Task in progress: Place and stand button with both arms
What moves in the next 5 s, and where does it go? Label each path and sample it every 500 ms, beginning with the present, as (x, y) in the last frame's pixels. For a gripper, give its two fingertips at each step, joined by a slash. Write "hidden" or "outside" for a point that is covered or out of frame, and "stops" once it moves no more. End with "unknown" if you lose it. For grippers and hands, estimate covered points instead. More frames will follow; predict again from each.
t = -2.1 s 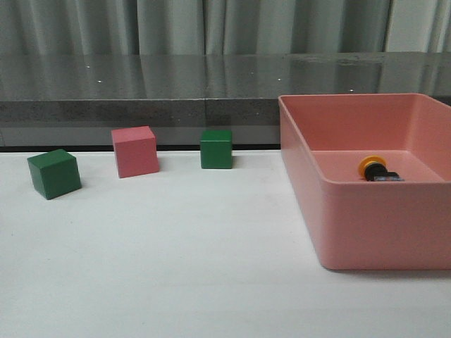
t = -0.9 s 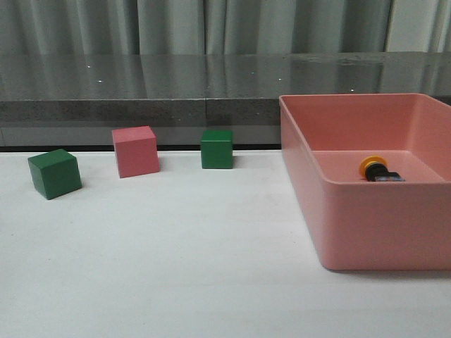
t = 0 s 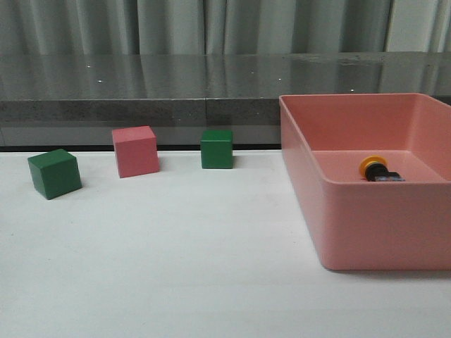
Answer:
yellow-capped push button: (382, 173) (382, 173) (382, 173) (382, 173) (384, 174) (386, 158) (336, 35) (245, 92) (165, 176) (151, 210) (151, 217)
robot's right gripper: outside outside (410, 83)/(450, 87) (385, 168)/(422, 170) (380, 192)/(413, 193) (386, 178)/(413, 179) (347, 46)/(370, 43) (219, 91)/(230, 78) (168, 192)/(172, 172) (166, 229)/(170, 209) (164, 235)/(169, 214)

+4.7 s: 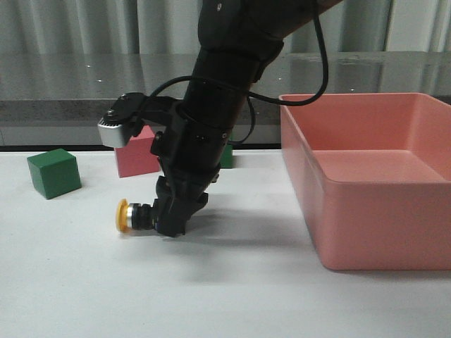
robot's right gripper: (165, 235)/(169, 214) (164, 243)/(170, 211) (156, 188)/(167, 156) (261, 19)/(267, 17) outside outside stops

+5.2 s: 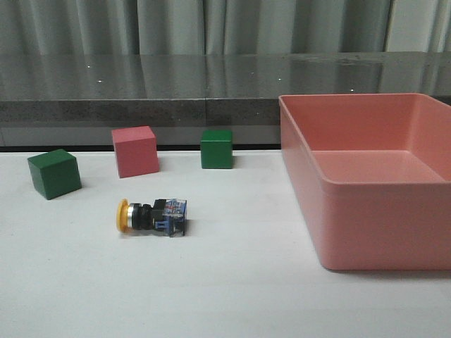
yellow-capped push button: (151, 217) (151, 217) (151, 217) (151, 217) (151, 217) (151, 217) (151, 217) (151, 217) (154, 218) (143, 184) (120, 131)
robot's left gripper: outside outside outside/(32, 58) (121, 31)/(133, 38) (126, 49)/(138, 60) (133, 114)/(134, 131) (140, 166)/(138, 187) (140, 205)/(137, 229) (142, 213)/(142, 230) (131, 206)/(129, 213) (92, 88)/(90, 93)

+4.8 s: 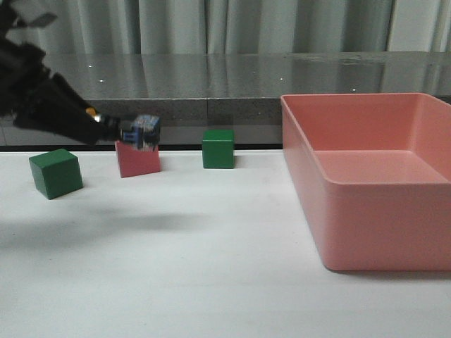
yellow-capped push button: (123, 128) (115, 134) (109, 159) (107, 189) (106, 200) (106, 209) stops
robot's left gripper: (108, 132)/(105, 136) (89, 84)/(91, 91) (89, 131)/(89, 146) (88, 179)/(86, 195) (88, 184)/(86, 201) (89, 186)/(87, 203) (92, 187)/(91, 220) (95, 132)/(97, 163) (50, 33)/(54, 39) outside outside

